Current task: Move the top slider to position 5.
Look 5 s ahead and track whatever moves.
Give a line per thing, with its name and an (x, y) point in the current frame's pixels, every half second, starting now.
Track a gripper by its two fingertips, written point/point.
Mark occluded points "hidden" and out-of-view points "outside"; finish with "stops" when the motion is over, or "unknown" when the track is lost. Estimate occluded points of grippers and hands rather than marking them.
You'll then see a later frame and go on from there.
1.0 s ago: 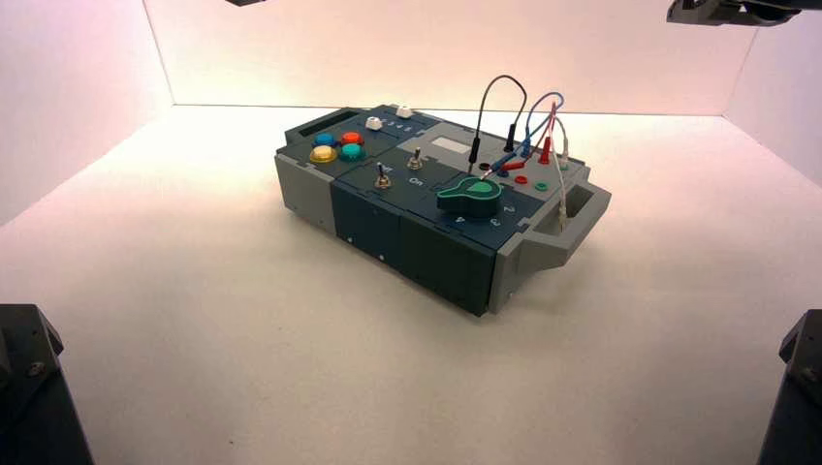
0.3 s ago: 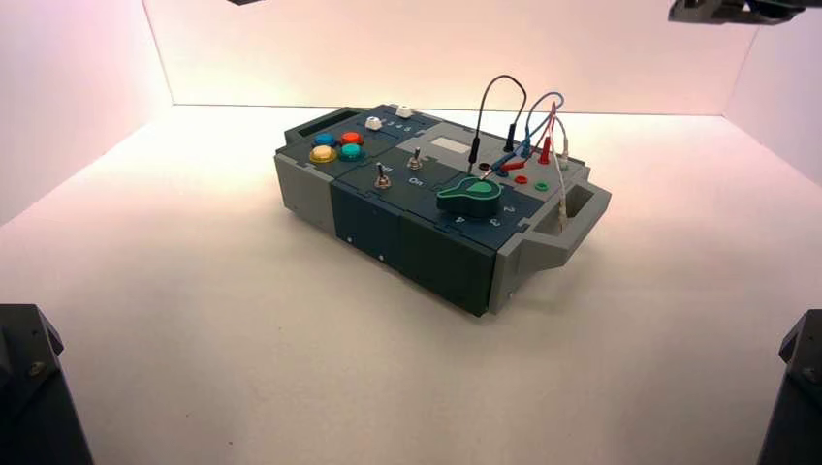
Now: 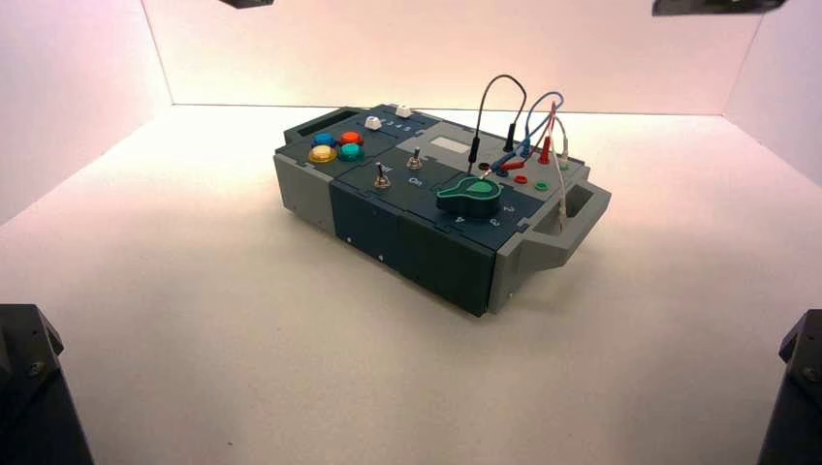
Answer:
robot's left gripper: outside outside outside (295, 11)/(295, 11) (325, 27)/(325, 27) (359, 55)/(359, 55) (374, 79)/(375, 79) (383, 89)/(383, 89) (386, 94)/(386, 94) (389, 100)/(389, 100) (405, 104)/(405, 104)
robot's right gripper: (653, 1)/(694, 3) outside outside outside (646, 1)/outside (630, 25)/(666, 23) (625, 27)/(660, 25) (612, 45)/(647, 44) (595, 49)/(629, 48) stops

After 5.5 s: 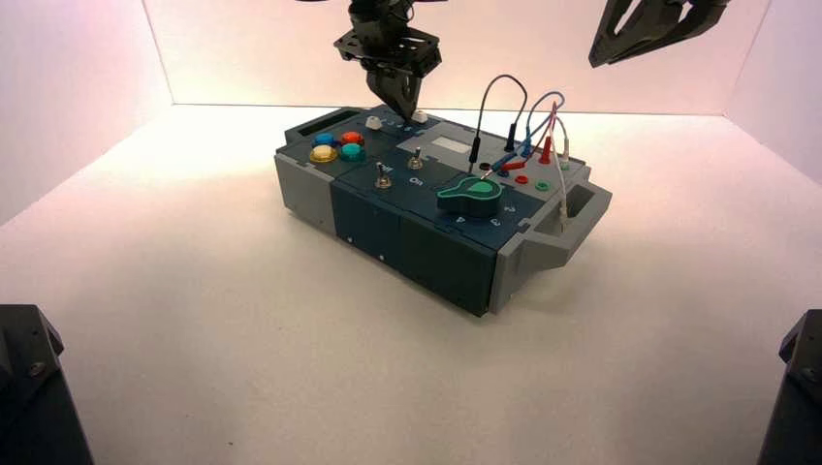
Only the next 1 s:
robot's left gripper: (411, 111)/(411, 111) (415, 111)/(415, 111) (417, 90)/(417, 90)
robot's right gripper: (592, 52)/(627, 51) (593, 52)/(627, 50) (599, 69)/(633, 65)

